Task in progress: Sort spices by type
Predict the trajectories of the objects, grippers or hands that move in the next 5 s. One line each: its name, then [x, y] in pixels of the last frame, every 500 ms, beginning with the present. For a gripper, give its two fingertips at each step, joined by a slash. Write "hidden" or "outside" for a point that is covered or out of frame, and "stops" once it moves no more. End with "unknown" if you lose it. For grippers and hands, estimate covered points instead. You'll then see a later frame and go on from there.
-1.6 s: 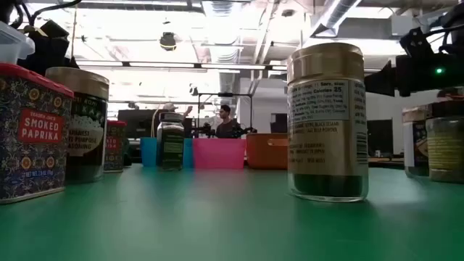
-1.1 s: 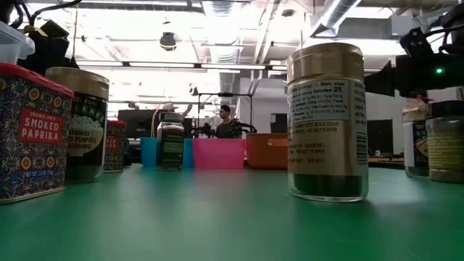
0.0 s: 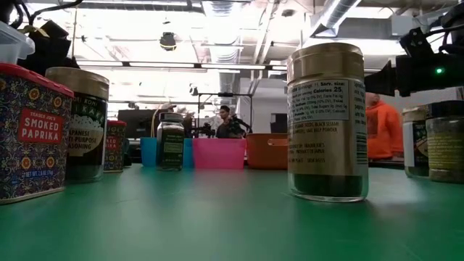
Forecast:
green-label spice jar with silver lid: [170, 142] [170, 142] [170, 142] [170, 142] [170, 142] [170, 142] [170, 142] [170, 142] [174, 123] [181, 91] [177, 123]
robot's left gripper: [108, 89]/[109, 89] [111, 75]/[112, 73] [116, 53]/[116, 50] [137, 4]/outside [166, 7]/outside [189, 57]/[195, 48] [185, 102]/[195, 98] [168, 129]/[176, 126] [159, 129]/[163, 126] [173, 85]/[178, 79] [171, 118]/[178, 116]
robot's right gripper: [352, 87]/[356, 90] [352, 87]/[356, 90] [351, 72]/[357, 81] [373, 12]/[362, 41] [357, 5]/[353, 35] [334, 32]/[338, 55] [335, 41]/[337, 63] [330, 36]/[333, 60] [326, 36]/[329, 58] [320, 29]/[323, 53] [309, 32]/[313, 55]

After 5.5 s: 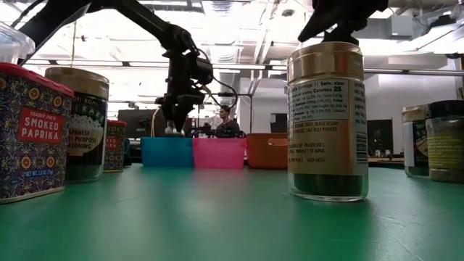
patterned paprika tin with red lid: [108, 146] [108, 146] [108, 146] [108, 146] [108, 146] [111, 140] [113, 133] [184, 83] [221, 92] [224, 110] [222, 127]
robot's left gripper: [168, 130]/[176, 131] [181, 97]/[191, 93] [168, 65]/[177, 55] [116, 96]/[131, 87] [104, 118]/[120, 114] [93, 142]/[108, 139] [99, 140]/[108, 137] [181, 85]/[193, 75] [221, 96]/[231, 91] [220, 114]/[224, 114] [221, 123]/[223, 124]
robot's right gripper: [300, 40]/[307, 63] [300, 39]/[306, 62] [308, 21]/[312, 45] [313, 17]/[315, 41] [312, 17]/[314, 41] [312, 17]/[314, 40] [312, 17]/[313, 40] [312, 18]/[313, 41] [316, 17]/[314, 40] [303, 38]/[308, 55] [300, 42]/[306, 59]

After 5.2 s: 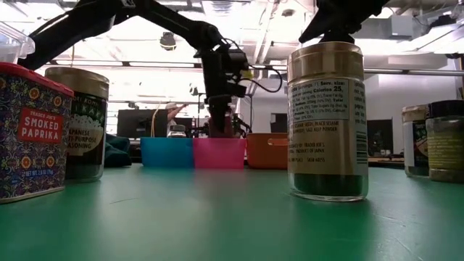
patterned paprika tin with red lid: [221, 133] [221, 140] [221, 147] [221, 151] stops
robot's left gripper: [219, 130]/[221, 131] [215, 140]/[216, 142] [219, 135]/[220, 138] [211, 110]/[218, 108] [176, 77]/[184, 68] [91, 79]/[113, 72] [55, 94]/[92, 88] [59, 120]/[102, 114] [59, 136]/[94, 133] [86, 131]/[106, 128] [162, 104]/[177, 97]
robot's right gripper: [300, 42]/[306, 59] [300, 43]/[306, 60] [300, 43]/[306, 60] [308, 48]/[314, 64] [321, 37]/[323, 55] [323, 27]/[322, 46] [318, 20]/[317, 40] [317, 18]/[317, 39] [315, 22]/[316, 42] [316, 23]/[316, 42] [319, 28]/[320, 48]

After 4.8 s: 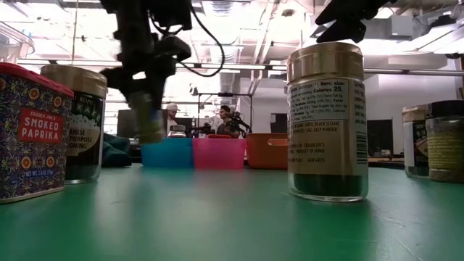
yellow-green-label spice jar with black lid: [145, 112] [187, 91] [233, 94] [261, 119] [266, 125] [262, 126] [259, 113] [257, 97] [254, 96] [255, 89] [259, 86]
robot's left gripper: [142, 115]/[158, 109] [181, 95]/[194, 87] [230, 98]/[241, 91] [260, 123]/[271, 115] [261, 126]/[272, 119] [257, 129]/[267, 123] [265, 115]/[275, 108] [254, 99]/[262, 91] [251, 98]/[258, 88] [251, 91]/[260, 82] [253, 89]/[262, 78]
robot's right gripper: [317, 24]/[317, 44] [317, 31]/[320, 50] [322, 43]/[328, 61] [320, 42]/[328, 61] [318, 45]/[326, 63] [313, 39]/[322, 58] [314, 41]/[322, 59] [285, 67]/[293, 73] [267, 79]/[277, 84] [254, 89]/[265, 91] [254, 88]/[263, 90]

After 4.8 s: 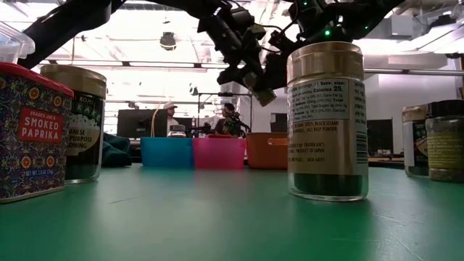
yellow-green-label spice jar with black lid: [257, 86] [262, 84] [268, 83] [275, 75] [287, 45] [304, 24] [327, 17] [316, 17] [292, 9] [278, 7] [277, 8]
robot's left gripper: [254, 89]/[262, 78] [254, 88]/[263, 77] [247, 91]/[260, 74] [234, 72]/[244, 57] [263, 83]/[270, 63] [279, 74]/[284, 55] [293, 54]/[304, 35] [264, 75]/[275, 57] [268, 51]/[279, 37] [278, 38]/[288, 20] [281, 28]/[289, 8]
robot's right gripper: [255, 89]/[264, 90] [256, 89]/[263, 90] [258, 91]/[264, 92] [273, 81]/[279, 84] [276, 47]/[283, 54] [300, 26]/[306, 35] [322, 15]/[327, 25] [322, 17]/[327, 27] [284, 4]/[289, 16] [272, 2]/[276, 15] [273, 1]/[276, 14]

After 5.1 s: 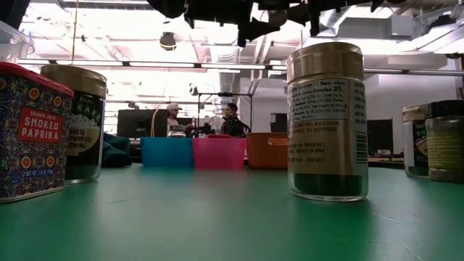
yellow-green-label spice jar with black lid: [277, 8] [276, 9] [275, 15] [275, 24] [274, 29] [274, 30] [272, 48] [266, 89] [268, 119] [274, 142] [274, 144]
robot's left gripper: [281, 27]/[289, 7] [281, 25]/[287, 12] [282, 31]/[286, 20] [280, 42]/[284, 33] [278, 48]/[282, 39] [276, 52]/[281, 43] [247, 58]/[257, 51] [215, 71]/[225, 62] [190, 65]/[202, 54] [179, 62]/[190, 51] [180, 60]/[191, 49]
robot's right gripper: outside/[275, 13] [271, 1]/[275, 14] [270, 1]/[276, 25] [271, 4]/[277, 26] [271, 6]/[277, 25] [272, 10]/[276, 23] [275, 23]/[281, 34] [263, 75]/[272, 81] [256, 110]/[267, 112] [263, 126]/[275, 128] [266, 128]/[279, 131]

